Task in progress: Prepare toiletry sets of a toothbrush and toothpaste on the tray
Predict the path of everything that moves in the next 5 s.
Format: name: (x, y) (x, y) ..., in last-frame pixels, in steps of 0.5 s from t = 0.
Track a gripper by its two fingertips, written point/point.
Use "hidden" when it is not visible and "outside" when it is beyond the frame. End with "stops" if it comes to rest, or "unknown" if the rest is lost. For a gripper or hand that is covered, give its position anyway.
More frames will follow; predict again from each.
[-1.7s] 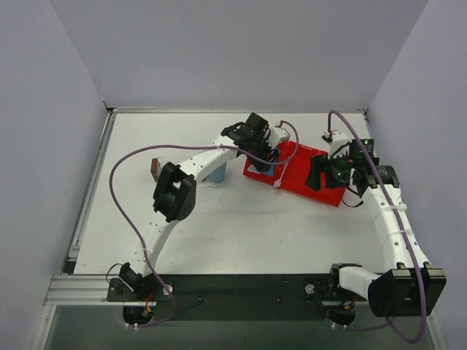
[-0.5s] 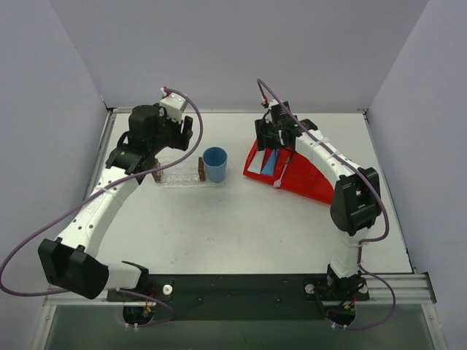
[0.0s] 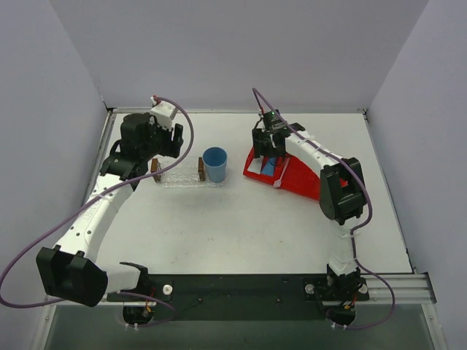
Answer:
white toothpaste tube with green cap: (258, 158) (258, 158) (259, 157) (260, 157) (262, 154) (264, 148) (265, 144) (259, 153) (255, 160) stops
robot's left gripper: (165, 133)/(183, 140) (163, 134)/(181, 141) (162, 135)/(180, 142) (163, 134)/(181, 141) (163, 134)/(181, 141) (166, 134)/(184, 142) (203, 135)/(216, 150) (230, 132)/(239, 153) (239, 136)/(242, 162) (242, 142)/(242, 168) (247, 147)/(247, 165)
robot's right gripper: (255, 157)/(266, 156) (251, 160)/(262, 160) (250, 161)/(260, 161) (255, 161)/(258, 161) (259, 161)/(260, 161) (262, 151)/(263, 151) (265, 144)/(266, 144) (257, 156)/(258, 156) (254, 163)/(255, 163) stops

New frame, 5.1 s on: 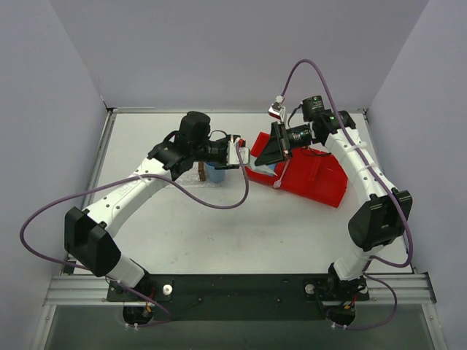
white toothpaste tube with green cap: (255, 163) (252, 170) (234, 162) (233, 151) (235, 144) (236, 145) (233, 142) (233, 141) (231, 141) (238, 141) (236, 156)
robot's left gripper: (247, 151)/(247, 163) (246, 161)/(246, 171) (229, 158)/(232, 168) (228, 141)/(231, 148) (241, 156)/(242, 161) (244, 158)/(244, 163) (244, 154)/(243, 158) (245, 156)/(244, 159) (244, 155)/(243, 160) (221, 145)/(224, 162) (221, 120)/(227, 141)
robot's right gripper: (255, 165)/(255, 165) (255, 164)/(257, 166) (273, 149)/(277, 150) (251, 175)/(257, 163) (238, 164)/(246, 149) (236, 156)/(243, 143) (232, 155)/(237, 147) (230, 152)/(233, 147) (231, 150)/(231, 149) (237, 150)/(237, 149) (234, 164)/(234, 163)

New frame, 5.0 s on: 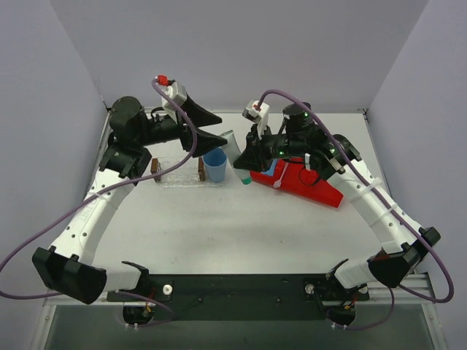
white toothpaste tube with green cap: (236, 157) (233, 161) (233, 162) (233, 163) (227, 161) (191, 154) (163, 154) (159, 152) (160, 151) (161, 153) (161, 155)
robot's left gripper: (221, 120)/(227, 140) (222, 137)/(226, 155) (228, 142)/(230, 157) (232, 151)/(232, 152) (227, 152)/(227, 152) (186, 141)/(187, 141) (161, 148)/(162, 148) stops
robot's right gripper: (234, 165)/(234, 164) (233, 169)/(234, 168) (232, 171)/(232, 170) (233, 170)/(234, 169) (231, 173)/(238, 159) (256, 165)/(267, 153) (282, 176)/(294, 166) (285, 179)/(297, 170) stops

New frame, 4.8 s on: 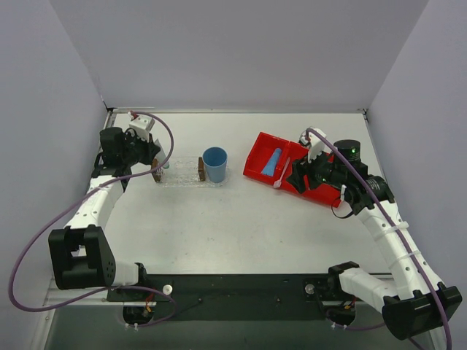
robot's left gripper: (158, 147)/(159, 147) (159, 149)/(160, 149) (160, 150)/(161, 150) (162, 153)/(163, 153) (163, 153)/(163, 153) (163, 154)/(164, 154) (161, 153)/(167, 156) (157, 151)/(170, 157) (149, 141)/(166, 149) (146, 133)/(165, 144) (146, 136)/(166, 149)
robot's right gripper: (287, 178)/(298, 169) (287, 179)/(297, 170) (287, 178)/(298, 169) (288, 178)/(299, 169) (288, 179)/(299, 170) (288, 179)/(299, 170) (288, 179)/(299, 170) (288, 179)/(299, 170) (288, 179)/(299, 170) (289, 166)/(300, 160) (270, 159)/(280, 154)

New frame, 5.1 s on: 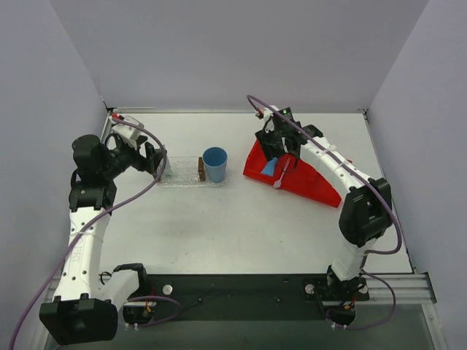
blue toothpaste tube: (271, 162) (271, 162) (271, 162) (271, 162) (270, 162) (269, 163) (268, 162) (273, 156) (267, 158) (259, 163) (257, 169)
robot's left gripper: (146, 137)/(166, 150) (148, 144)/(168, 156) (149, 146)/(168, 158) (149, 147)/(168, 158) (149, 147)/(168, 159) (149, 148)/(168, 159) (149, 148)/(168, 159) (150, 145)/(169, 157) (191, 144)/(204, 164) (234, 149)/(240, 177) (242, 150)/(244, 177)
robot's right gripper: (266, 155)/(276, 150) (263, 160)/(273, 156) (262, 165)/(271, 162) (263, 165)/(272, 162) (267, 163)/(269, 163) (265, 164)/(267, 163) (265, 164)/(267, 164) (271, 154)/(273, 154) (269, 156)/(270, 156) (259, 162)/(260, 162) (254, 167)/(254, 167)

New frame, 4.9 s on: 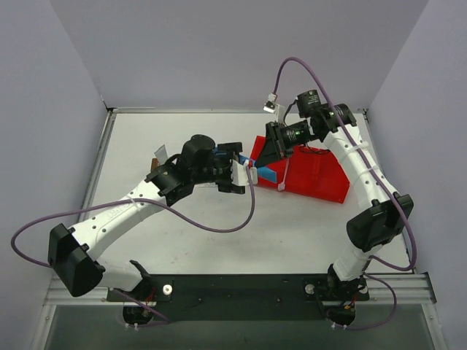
blue toothpaste tube: (257, 168) (257, 171) (252, 177) (240, 165) (233, 131) (239, 124) (242, 126) (243, 128) (244, 130) (253, 149) (249, 174)
robot's left gripper: (241, 151)/(244, 178) (243, 158)/(243, 169) (241, 166)/(242, 176) (223, 165)/(227, 175) (224, 138)/(231, 145) (238, 139)/(244, 145) (242, 143)/(247, 149) (243, 143)/(248, 149) (235, 140)/(245, 152) (220, 139)/(230, 161) (230, 151)/(232, 178)
robot's right gripper: (254, 166)/(255, 166) (254, 169)/(254, 169) (254, 168)/(258, 167) (274, 150)/(281, 147) (266, 149)/(275, 140) (248, 138)/(258, 127) (237, 138)/(246, 129) (234, 136)/(236, 134) (237, 138)/(239, 136) (249, 156)/(250, 154) (245, 187)/(245, 184)

